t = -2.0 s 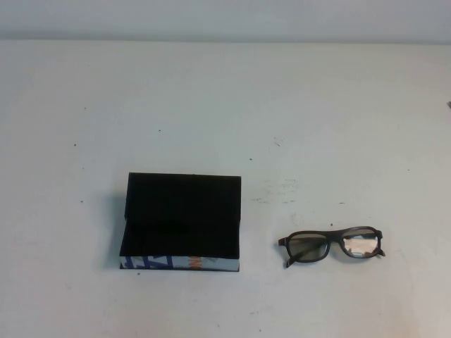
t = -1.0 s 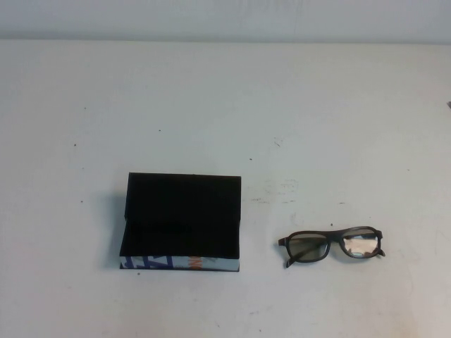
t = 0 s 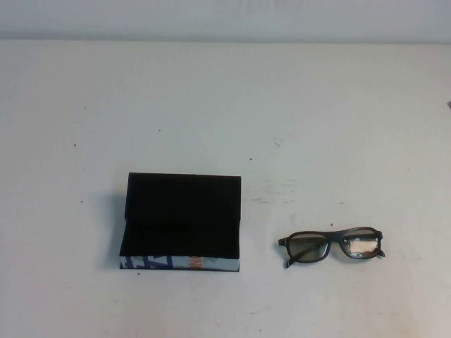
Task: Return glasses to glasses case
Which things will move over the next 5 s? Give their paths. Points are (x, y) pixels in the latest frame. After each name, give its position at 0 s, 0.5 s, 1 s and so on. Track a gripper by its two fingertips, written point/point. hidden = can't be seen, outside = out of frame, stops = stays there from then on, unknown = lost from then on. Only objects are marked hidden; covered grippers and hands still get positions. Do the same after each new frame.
robot's right gripper: outside outside outside outside (425, 266)/(425, 266) (361, 251)/(363, 241) (340, 248)/(336, 219) (335, 251)/(329, 224) (334, 250)/(328, 224) (335, 254)/(329, 232) (337, 253)/(334, 243)

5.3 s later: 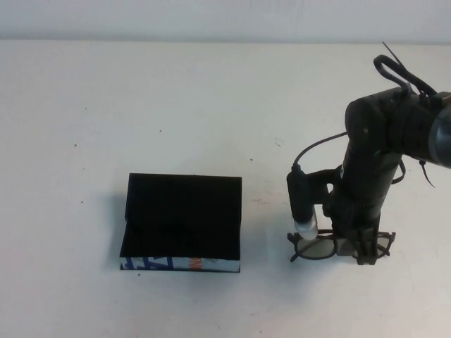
dark-framed glasses: (341, 245) (250, 239) (207, 237) (196, 237) (185, 237) (184, 238) (184, 238) (183, 241) (183, 245) (185, 249) (184, 245)
robot's right gripper: (342, 254)/(341, 249) (258, 237)/(257, 232) (184, 238)/(184, 233) (182, 240)/(182, 235) (184, 241)/(184, 237) (186, 248)/(186, 243) (186, 248)/(186, 244) (181, 243)/(181, 239) (183, 248)/(183, 243) (182, 252)/(183, 228) (208, 192)/(210, 183)

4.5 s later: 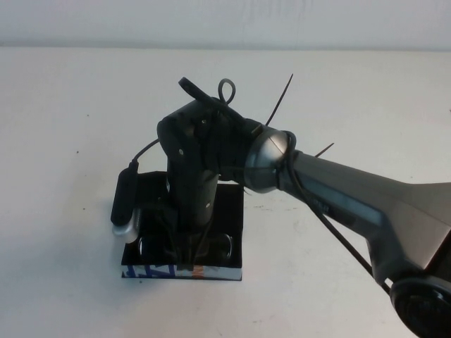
robot's left gripper: outside outside outside outside outside outside (127, 269)/(127, 269) (174, 285)/(174, 285) (179, 284)/(179, 284) stops
robot's right gripper: (182, 252)/(183, 228) (208, 192)/(210, 183) (216, 189)/(216, 189) (205, 198)/(205, 198) (204, 199)/(204, 199) (204, 202)/(204, 202) (221, 174)/(221, 174) (209, 156)/(209, 156) (196, 153)/(196, 153) (190, 162)/(190, 162) (189, 172)/(189, 172)

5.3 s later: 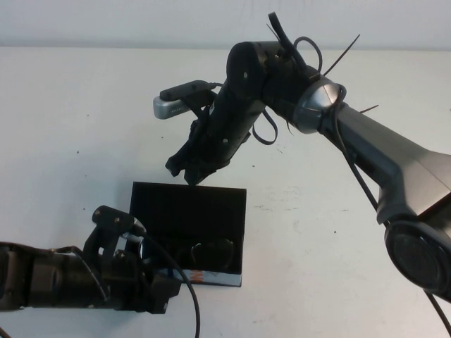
dark-framed glasses: (187, 254) (182, 251) (180, 245) hidden hidden hidden hidden hidden hidden hidden hidden
black glasses case with printed side: (185, 234) (178, 233) (176, 236) (180, 250) (180, 250) (183, 248) stops
robot's left gripper: (180, 283)/(180, 283) (180, 283)/(180, 283) (180, 283)/(180, 283) (180, 283)/(180, 283) (176, 295)/(176, 295) (164, 276)/(164, 276) (65, 186)/(65, 186) outside outside outside outside
robot's right gripper: (191, 176)/(191, 176) (176, 177)/(176, 177) (178, 198)/(178, 198) (194, 247)/(194, 247) (198, 253)/(199, 253) (207, 232)/(207, 232) (241, 195)/(241, 195) (411, 298)/(411, 298) outside outside outside

